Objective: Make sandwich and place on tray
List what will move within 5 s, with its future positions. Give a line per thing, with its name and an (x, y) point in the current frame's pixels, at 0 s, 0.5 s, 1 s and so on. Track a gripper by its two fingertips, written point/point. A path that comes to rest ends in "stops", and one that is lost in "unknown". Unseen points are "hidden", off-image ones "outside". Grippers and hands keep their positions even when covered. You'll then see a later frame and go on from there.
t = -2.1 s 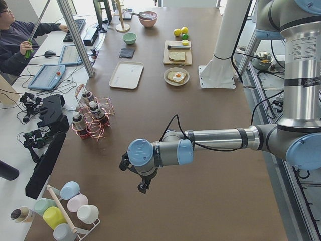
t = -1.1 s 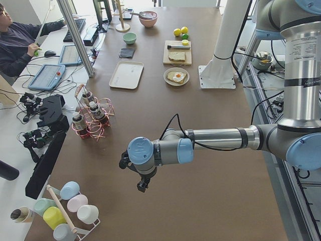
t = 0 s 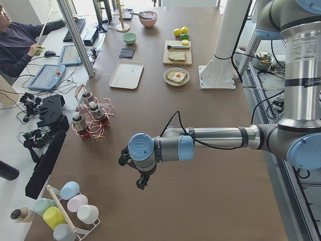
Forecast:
robot's left gripper: (145, 184)/(154, 166) (145, 183)/(154, 166) (143, 182)/(152, 164) (144, 183)/(152, 165) (142, 181)/(150, 163) (130, 165)/(140, 149) (119, 147)/(128, 132) (126, 128)/(131, 114) (137, 107)/(139, 94) (147, 89)/(148, 77) (152, 83)/(152, 73)
robot's right gripper: (155, 7)/(153, 3) (154, 8)/(152, 3) (153, 7)/(151, 3) (153, 8)/(151, 4) (151, 9)/(151, 4) (146, 10)/(145, 5) (144, 17)/(142, 13) (147, 27)/(146, 23) (156, 39)/(156, 35) (167, 46)/(167, 42) (177, 49)/(178, 45)

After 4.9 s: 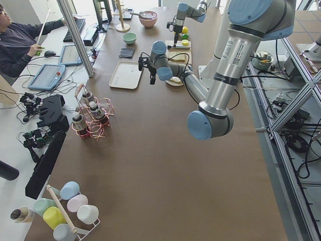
plain bread slice: (177, 56) (177, 56) (177, 56) (177, 56) (177, 56) (177, 55) (176, 54) (176, 56) (177, 61) (178, 66) (177, 70)
robot's right gripper: (174, 48)/(175, 44) (181, 52)/(181, 48) (183, 55)/(183, 52) (182, 56)/(182, 53) (182, 55)/(182, 54) (182, 54)/(182, 53) (181, 50)/(181, 50) (179, 55)/(179, 55) (181, 64)/(182, 64) (183, 68)/(183, 67) (183, 69)/(184, 69)

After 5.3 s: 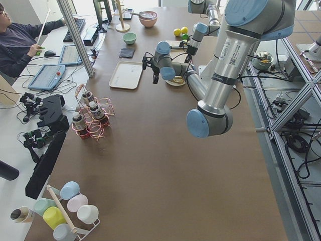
plain bread slice: (177, 72) (177, 72) (177, 72) (177, 72) (177, 72) (177, 72) (177, 72) (172, 70) (165, 67) (150, 63) (132, 60)
round beige plate: (177, 77) (177, 77) (177, 77) (177, 77) (177, 77) (177, 77) (177, 77) (172, 75) (165, 72) (150, 68) (133, 65)
bread slice with fried egg: (177, 77) (177, 77) (177, 77) (177, 77) (177, 77) (177, 77) (177, 77) (172, 75) (165, 71) (150, 67) (133, 64)
robot's left gripper: (154, 83)/(155, 73) (154, 84)/(154, 73) (155, 83)/(155, 73) (162, 85)/(162, 74) (171, 87)/(171, 77) (173, 89)/(173, 82) (175, 88)/(176, 85) (176, 86)/(176, 86) (169, 83)/(169, 82) (151, 77)/(151, 77) (131, 75)/(131, 74)
robot's right gripper: (184, 70)/(184, 70) (181, 69)/(182, 67) (165, 59)/(166, 55) (148, 38)/(148, 33) (143, 20)/(141, 15) (144, 11)/(142, 6) stops

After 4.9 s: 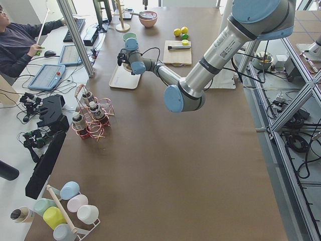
plain bread slice: (133, 59) (129, 61) (126, 63) (128, 66) stops
round beige plate: (134, 64) (129, 66) (126, 68) (128, 71) stops
bread slice with fried egg: (134, 64) (129, 65) (126, 67) (128, 71) (128, 71) hidden hidden hidden (128, 71) stops
robot's left gripper: (136, 74)/(136, 74) (124, 77)/(124, 76) (126, 76)/(126, 75) (124, 75)/(125, 69) (127, 76)/(128, 66) (132, 88)/(134, 77) (124, 132)/(130, 119) (127, 182)/(135, 165) (136, 196)/(142, 177) (140, 186)/(145, 167) (141, 185)/(146, 166)
robot's right gripper: (146, 10)/(144, 6) (146, 11)/(144, 6) (147, 11)/(145, 6) (147, 11)/(145, 7) (153, 11)/(151, 7) (158, 11)/(158, 6) (161, 7)/(161, 2) stops

